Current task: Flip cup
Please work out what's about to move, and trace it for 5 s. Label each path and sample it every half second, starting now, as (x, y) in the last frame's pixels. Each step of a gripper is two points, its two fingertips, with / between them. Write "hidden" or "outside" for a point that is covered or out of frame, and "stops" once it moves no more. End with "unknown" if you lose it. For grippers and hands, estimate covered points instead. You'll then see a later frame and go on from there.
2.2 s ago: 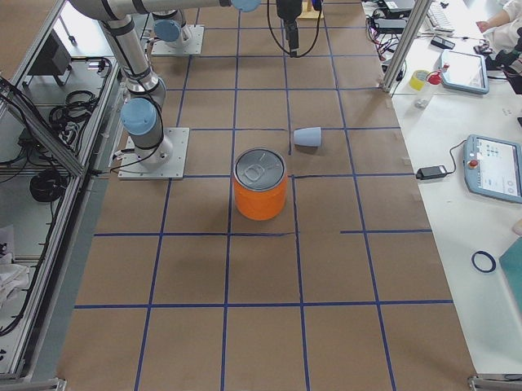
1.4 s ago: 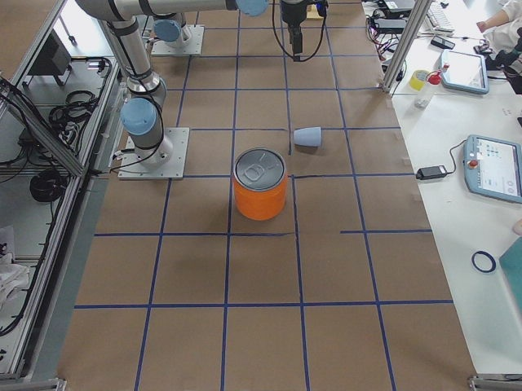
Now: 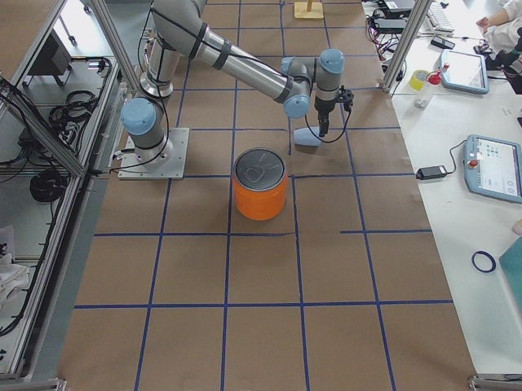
light blue cup: (308, 137) (308, 137) (308, 137) (306, 130) (300, 104) (291, 77) stops
robot's right gripper: (320, 122)/(321, 138) (318, 127)/(319, 143) (316, 130)/(317, 145) (315, 130)/(316, 144) (312, 104)/(316, 117) (296, 71)/(304, 81) (281, 68)/(295, 73) (277, 70)/(293, 71) stops

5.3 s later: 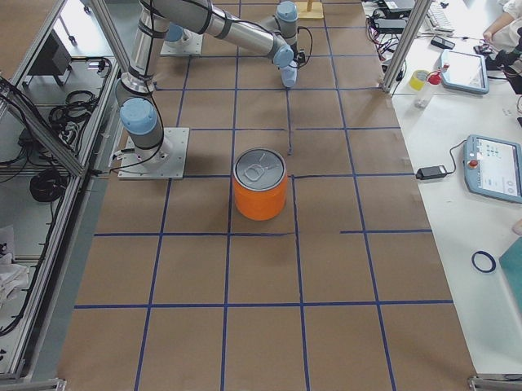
light blue cup: (289, 75) (288, 75) (288, 74) (288, 74) (288, 74) (290, 72) (295, 65) (300, 57) (304, 47) (309, 35) (310, 32)
robot's left gripper: outside outside (286, 10)/(290, 14) (288, 41)/(292, 43) (286, 59)/(289, 60) (285, 66)/(288, 66) (288, 69)/(289, 69) (300, 60)/(300, 60) (309, 40)/(309, 40) (311, 31)/(311, 31) (309, 32)/(310, 33)
robot's right gripper: (280, 67)/(299, 67) (286, 59)/(305, 63) (277, 51)/(293, 62) (277, 52)/(290, 66) (287, 47)/(296, 61) (300, 39)/(307, 54) (302, 38)/(308, 54) (302, 38)/(303, 54) (298, 39)/(299, 56) stops

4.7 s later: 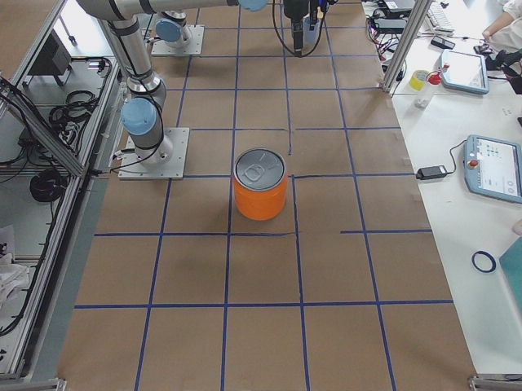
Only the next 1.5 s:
robot's left gripper: (311, 31)/(311, 32) (309, 31)/(310, 32) (308, 16)/(310, 23) outside

